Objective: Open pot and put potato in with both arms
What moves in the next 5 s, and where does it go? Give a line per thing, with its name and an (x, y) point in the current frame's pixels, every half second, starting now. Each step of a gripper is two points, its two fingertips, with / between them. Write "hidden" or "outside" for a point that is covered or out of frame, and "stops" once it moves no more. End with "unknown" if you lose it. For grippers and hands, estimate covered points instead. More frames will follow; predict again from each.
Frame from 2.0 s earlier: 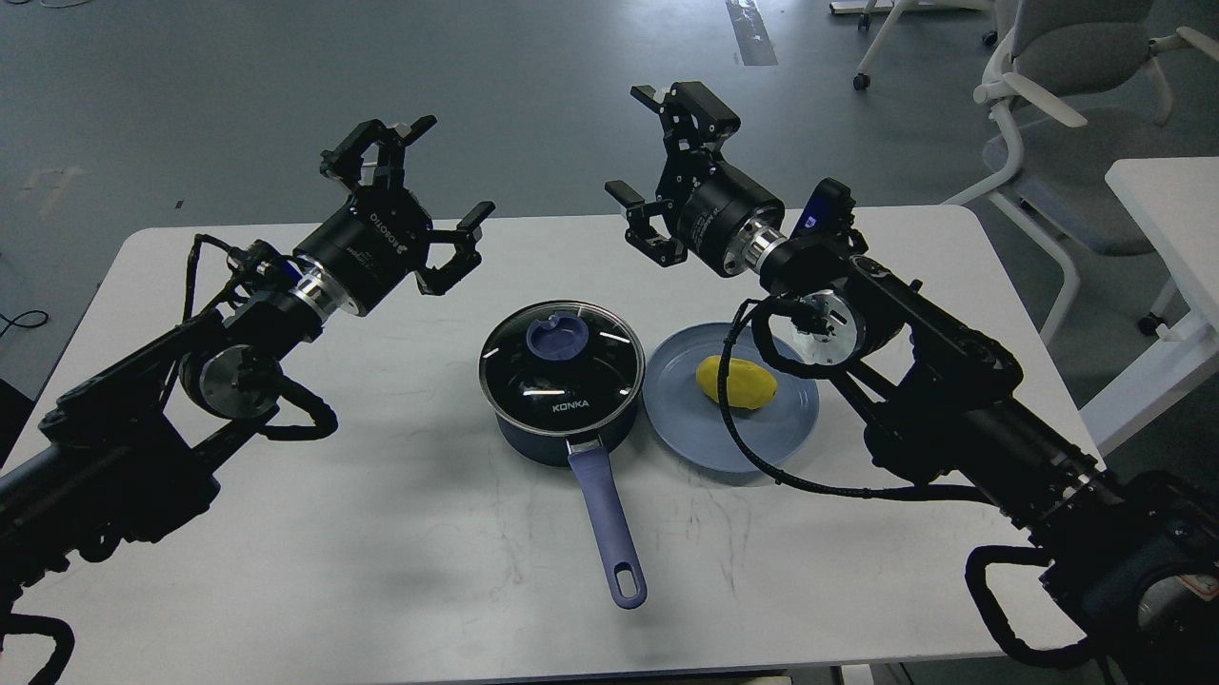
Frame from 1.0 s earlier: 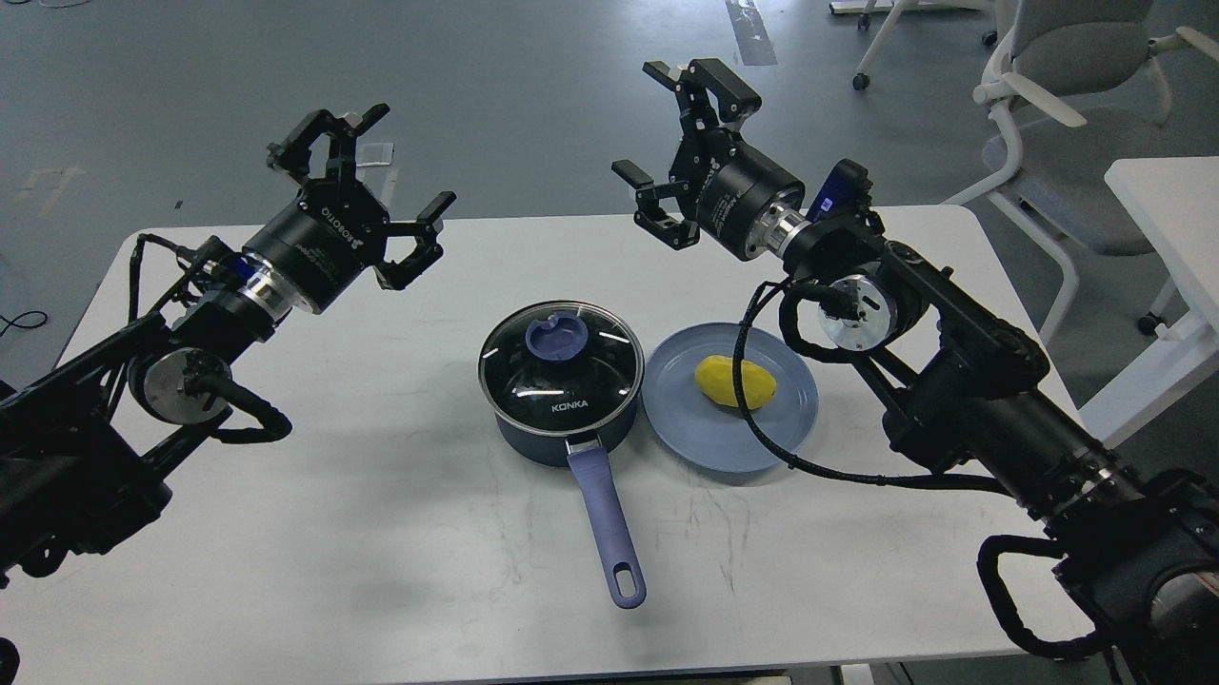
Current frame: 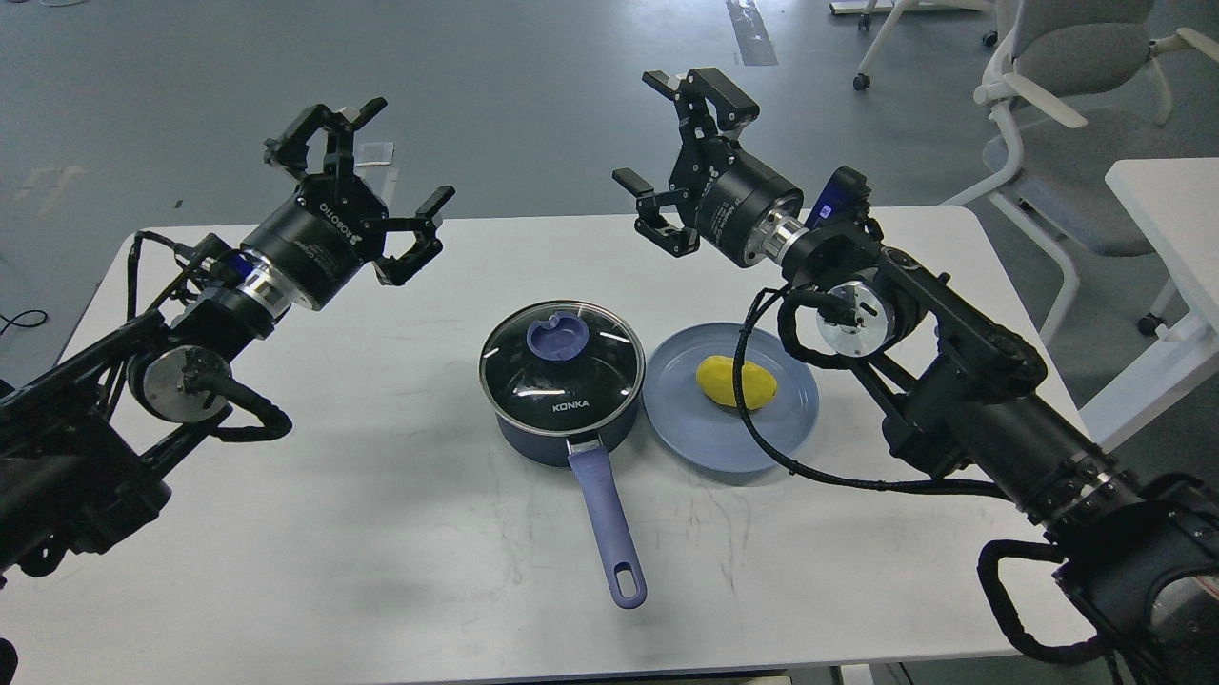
glass lid with blue knob: (562, 365) (562, 365) (562, 365) (562, 365) (562, 365) (562, 365) (562, 365) (572, 361) (578, 277) (486, 224) (377, 323)
robot's left gripper: (367, 104)/(433, 182) (459, 104)/(457, 168) (604, 266)/(547, 224) (593, 330)/(541, 274) (588, 352)/(537, 297) (597, 357)/(547, 301) (601, 360)/(555, 309) (595, 350)/(580, 333) (603, 278)/(587, 263) (475, 181)/(470, 176) (366, 304)/(360, 298)
robot's right gripper: (652, 81)/(621, 169) (694, 76)/(660, 163) (791, 68)/(743, 150) (830, 71)/(779, 150) (843, 68)/(792, 148) (857, 70)/(805, 149) (860, 80)/(809, 158) (862, 88)/(811, 165) (863, 87)/(813, 165) (853, 75)/(803, 155) (847, 84)/(799, 163)

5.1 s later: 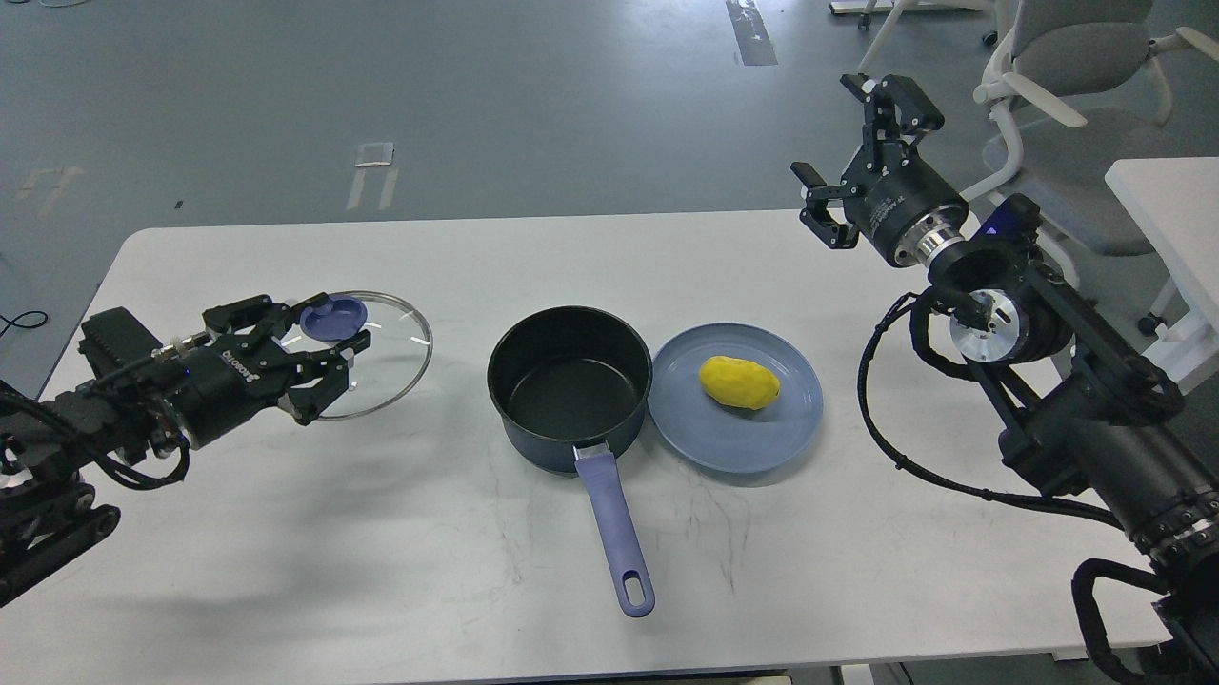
glass lid with blue knob: (356, 354) (352, 409) (356, 408) stops
robot's left gripper: (357, 330)/(351, 325) (364, 378)/(347, 367) (373, 383)/(347, 366) (385, 388)/(343, 361) (379, 379)/(322, 349) (326, 31)/(306, 82) (365, 4)/(413, 101) (381, 54)/(435, 144) (377, 67)/(430, 156) (353, 39)/(412, 131) (354, 48)/(410, 139)
robot's right gripper: (850, 82)/(802, 161) (855, 82)/(807, 161) (855, 85)/(807, 164) (858, 87)/(810, 166) (858, 84)/(810, 163) (854, 60)/(811, 144) (804, 89)/(814, 153) (752, 277)/(804, 272) (732, 368)/(778, 332) (718, 384)/(754, 355) (731, 396)/(741, 387)

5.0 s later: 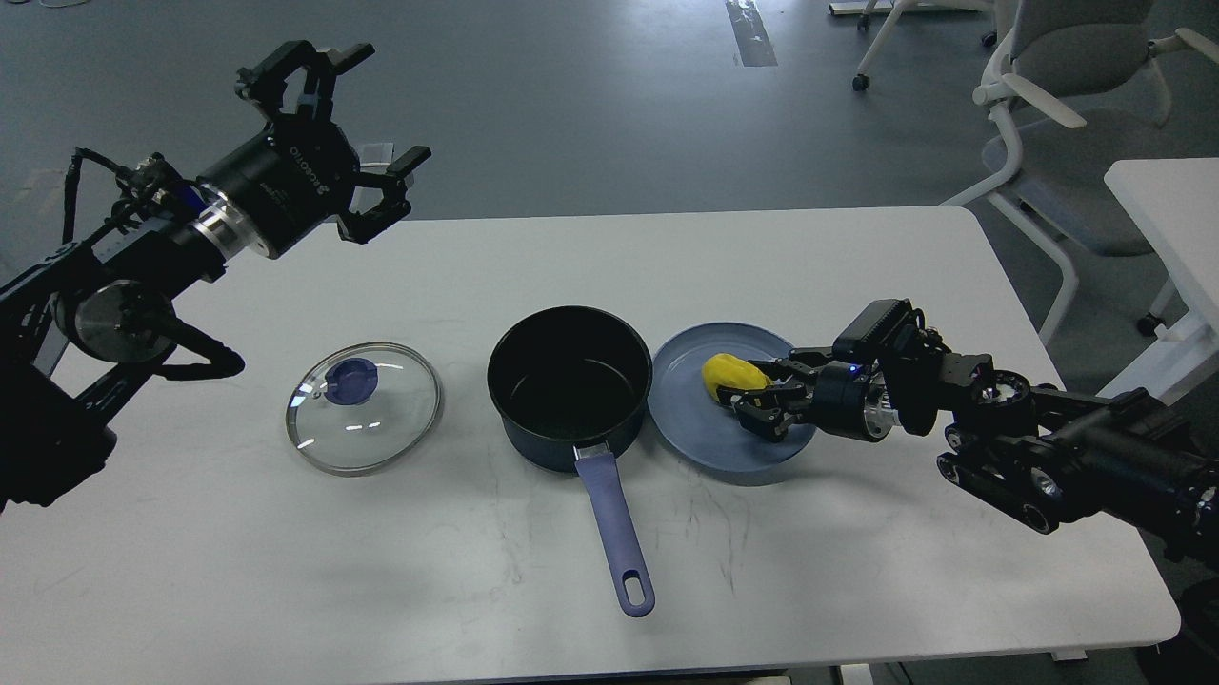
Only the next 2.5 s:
yellow potato: (737, 381) (717, 337) (669, 229) (584, 340) (560, 368) (541, 362)
robot's left gripper: (354, 48)/(410, 140) (350, 52)/(407, 143) (350, 54)/(406, 145) (326, 55)/(383, 145) (338, 61)/(394, 151) (340, 76)/(398, 162)
robot's right gripper: (731, 396)/(741, 387) (722, 338)/(732, 329) (635, 235)/(645, 224) (574, 367)/(615, 318) (569, 287)/(619, 260) (675, 47)/(666, 129)

